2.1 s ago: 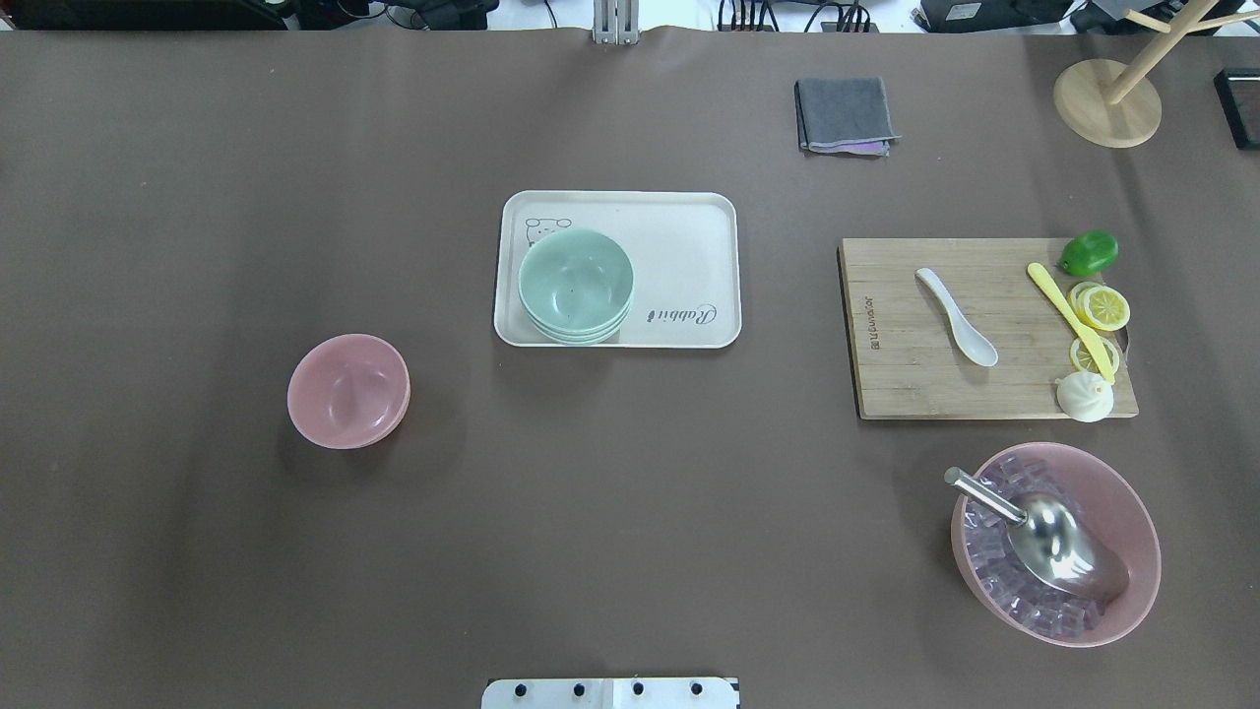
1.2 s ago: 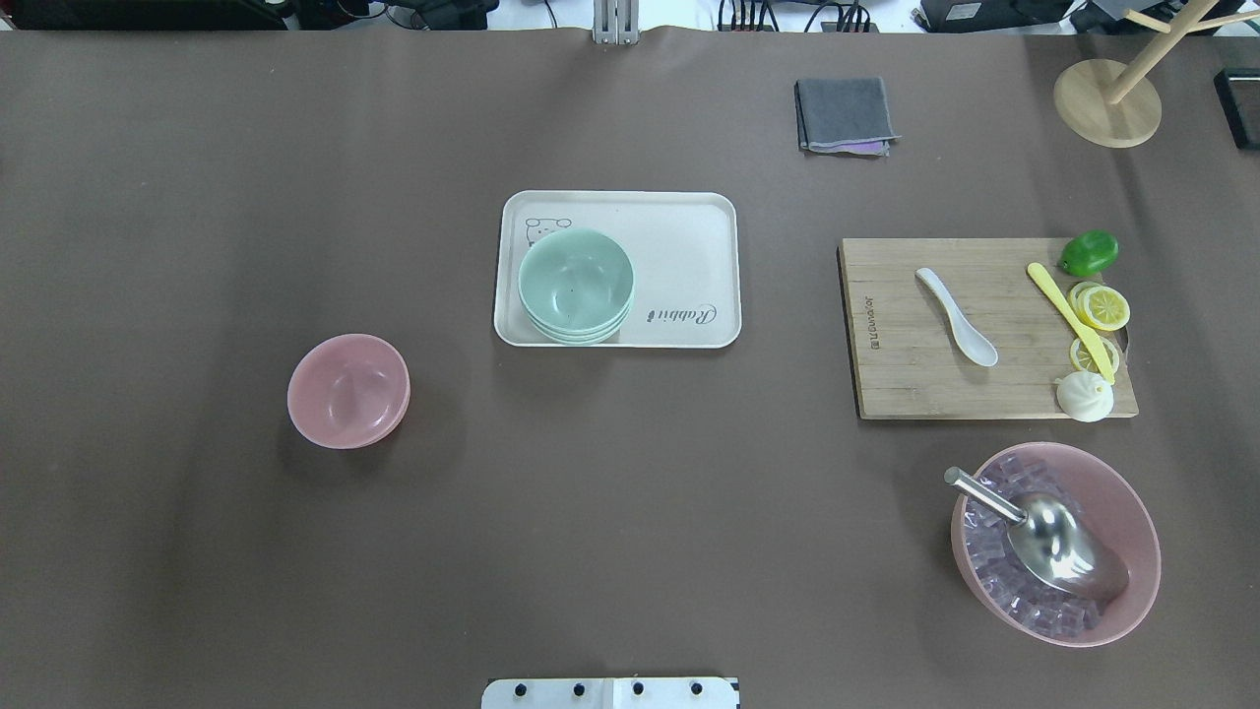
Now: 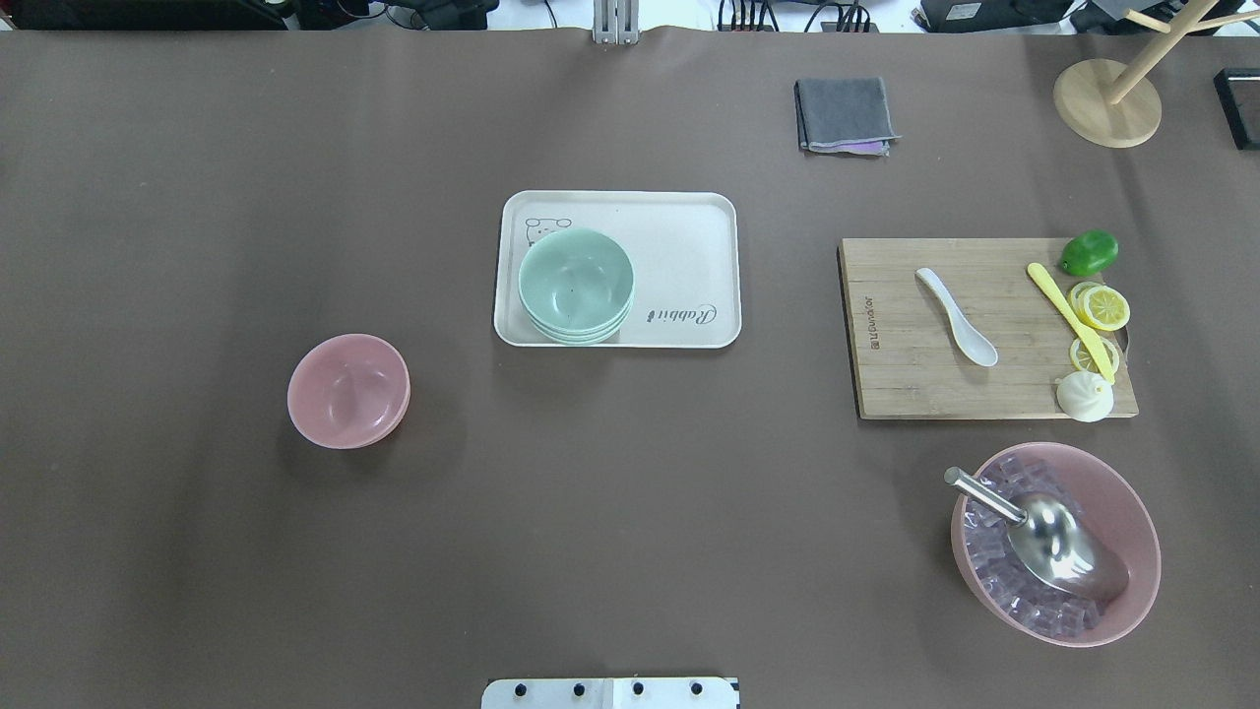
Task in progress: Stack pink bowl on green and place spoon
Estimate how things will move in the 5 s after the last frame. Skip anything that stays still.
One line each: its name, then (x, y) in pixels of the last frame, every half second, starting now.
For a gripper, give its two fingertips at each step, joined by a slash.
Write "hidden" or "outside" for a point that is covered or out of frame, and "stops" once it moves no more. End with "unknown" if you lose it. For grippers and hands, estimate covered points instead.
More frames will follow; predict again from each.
small pink bowl: (349, 392) (349, 392) (349, 392) (349, 392) (349, 392) (349, 392) (349, 392) (349, 392) (340, 382) (303, 333) (255, 267)
robot's left gripper: outside outside outside outside outside/(57, 150) (185, 337)/(261, 320) (245, 419)/(313, 404) (264, 419)/(323, 406) (294, 407)/(310, 403) (209, 317)/(211, 316) (177, 271)/(180, 270)
robot's right gripper: outside outside outside outside outside outside outside outside outside outside (1138, 226)/(1208, 230)

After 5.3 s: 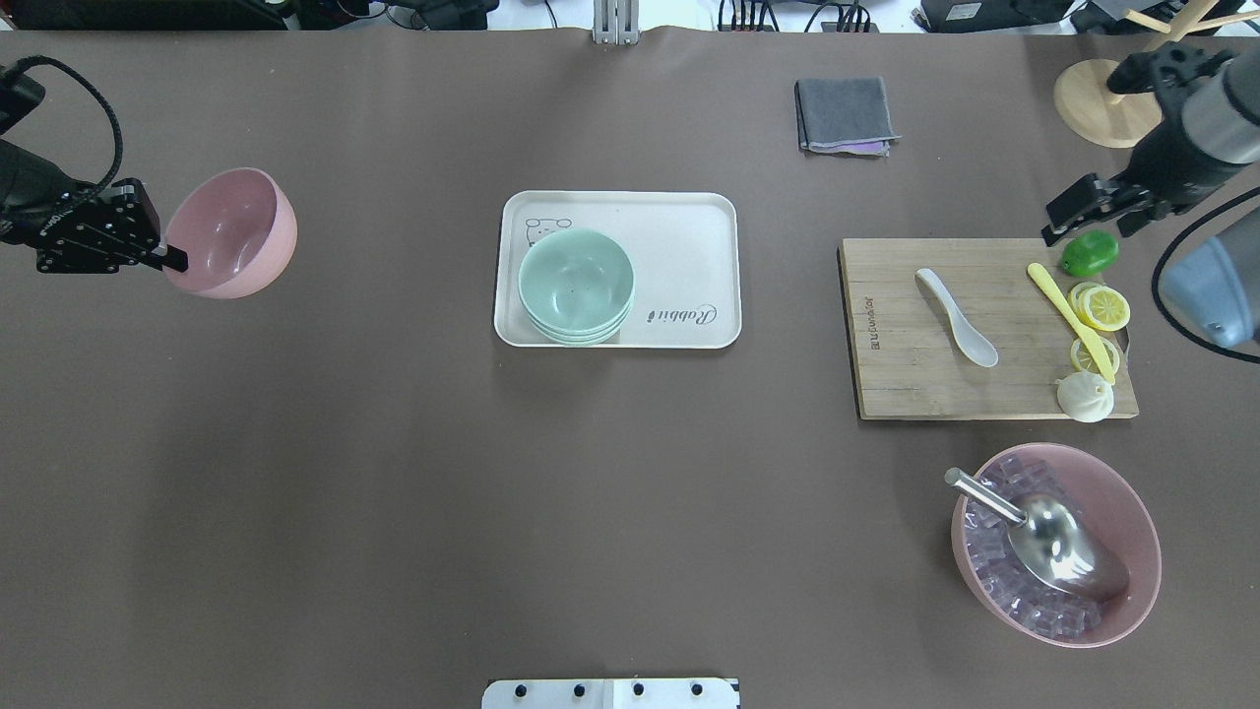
small pink bowl: (230, 232) (241, 220) (244, 216) (247, 214) (249, 212) (253, 210) (319, 180) (504, 169) (555, 216) (583, 247) (575, 268)
white ceramic spoon: (959, 321) (959, 321) (959, 321) (958, 321) (957, 321) (955, 321) (962, 281) (960, 238) (953, 232) (947, 227) (942, 223)
robot's left gripper: (182, 265)/(184, 264) (193, 252)/(196, 250) (198, 248)/(201, 246) (200, 247)/(203, 246) (205, 245)/(207, 243) (206, 243)/(209, 242) (261, 204)/(264, 202) (470, 217)/(472, 215) (537, 275)/(540, 274) (536, 283)/(538, 282) (522, 291)/(525, 289)
robot's right gripper: (1038, 236)/(1106, 229) (927, 262)/(988, 245) (900, 283)/(957, 263) (903, 291)/(960, 272) (916, 298)/(952, 286) (919, 294)/(930, 290) (930, 252)/(941, 249) (930, 203)/(942, 203) (924, 194)/(936, 193) (921, 191)/(933, 191) (915, 187)/(927, 187)

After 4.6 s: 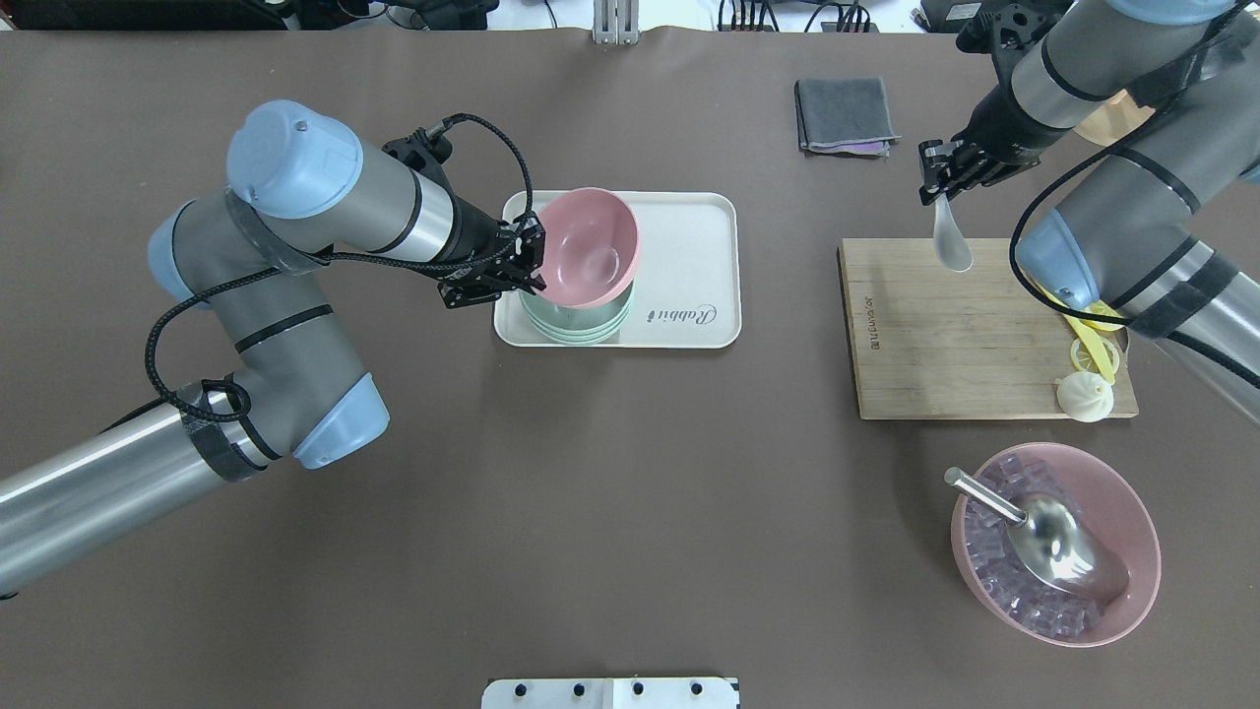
small pink bowl: (583, 248) (574, 271) stops
white ceramic spoon: (947, 226) (942, 223) (916, 212) (801, 198) (650, 214) (599, 245) (588, 256) stops
robot's left gripper: (535, 284)/(537, 283) (520, 292)/(524, 290) (480, 293)/(528, 256) (261, 176)/(321, 129) (138, 176)/(200, 143) (138, 175)/(200, 142) (140, 173)/(203, 140) (115, 162)/(177, 132) outside/(15, 105) outside outside
robot's right gripper: (920, 191)/(932, 191) (914, 187)/(926, 186) (894, 175)/(907, 175) (788, 154)/(801, 156) (639, 157)/(652, 162) (591, 192)/(604, 197) (568, 185)/(622, 205) (661, 156)/(731, 178) (897, 145)/(976, 144) (1150, 181)/(1225, 173) outside

